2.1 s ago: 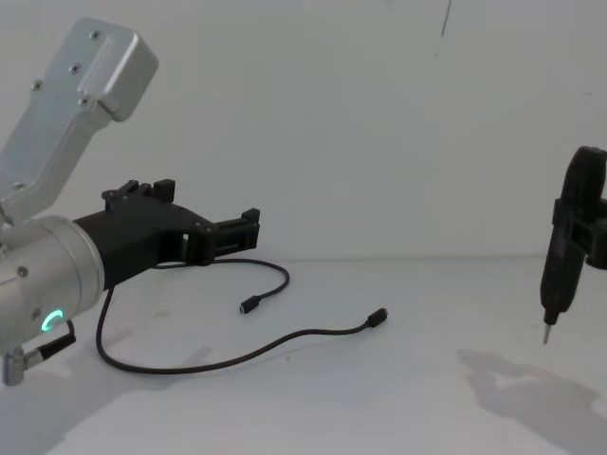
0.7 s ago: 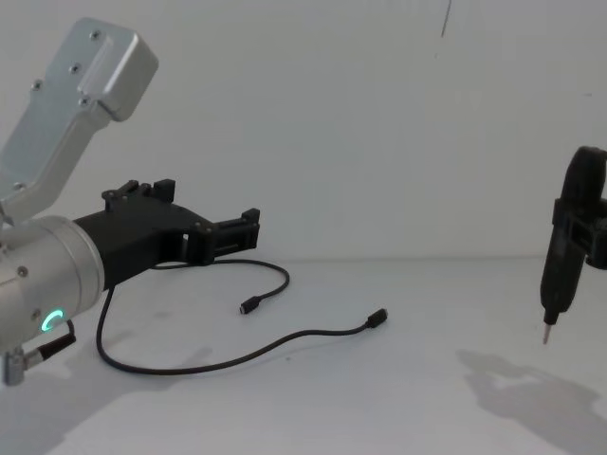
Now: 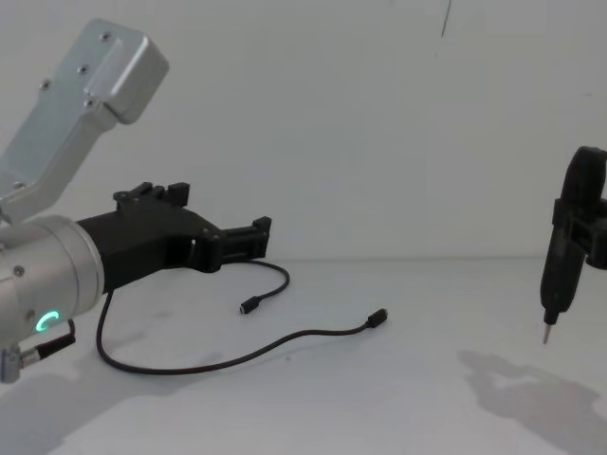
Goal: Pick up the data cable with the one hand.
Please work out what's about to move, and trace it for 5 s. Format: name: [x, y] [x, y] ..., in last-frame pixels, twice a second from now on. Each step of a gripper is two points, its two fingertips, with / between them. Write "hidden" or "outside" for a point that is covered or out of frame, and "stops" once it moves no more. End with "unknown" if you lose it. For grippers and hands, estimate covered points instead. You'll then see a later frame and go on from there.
black data cable: [226, 320] [226, 320] [226, 320] [226, 320] [226, 320] [226, 320] [226, 320] [226, 320] [222, 319] [218, 316] [218, 309]
black voltage tester pen: [571, 237] [571, 237] [571, 237] [571, 237] [571, 237] [571, 237] [571, 237] [571, 237] [571, 237] [571, 234] [573, 214]
left gripper: [181, 191]/[264, 226] [220, 202]/[292, 246] [233, 213]/[294, 256] [225, 235]/[282, 277] [233, 258]/[288, 299] [241, 280]/[294, 322] [249, 302]/[300, 344] [249, 312]/[301, 355] [262, 324]/[289, 348] [271, 328]/[282, 339] [271, 313]/[279, 321]
right gripper: [560, 213]/[579, 209] [560, 213]/[579, 209] [560, 213]/[579, 209] [560, 213]/[579, 209] [560, 213]/[579, 209] [560, 213]/[579, 209] [560, 213]/[579, 209] [560, 213]/[579, 209] [560, 213]/[579, 209] [560, 211]/[579, 206] [565, 190]/[583, 187]

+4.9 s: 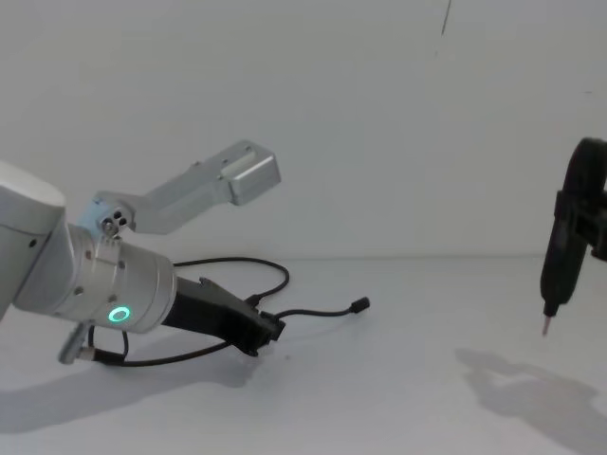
black data cable: [217, 312] [220, 296] [221, 286] [240, 285] [250, 285] stops
black voltage tester pen: [572, 228] [576, 155] [586, 104] [600, 131] [583, 127] [547, 108] [515, 110] [502, 118] [494, 126] [489, 133] [494, 132]
left gripper: [271, 319]/[280, 328] [267, 285]/[276, 294] [252, 275]/[260, 284] [267, 272]/[273, 283] [274, 272]/[279, 282] stops
right gripper: [561, 206]/[580, 201] [578, 129]/[596, 129] [594, 69]/[605, 75] outside [584, 95]/[599, 98] [547, 82]/[564, 84] [514, 82]/[530, 86] [500, 89]/[517, 92] [491, 97]/[508, 100] [485, 103]/[502, 106] [489, 102]/[507, 105]

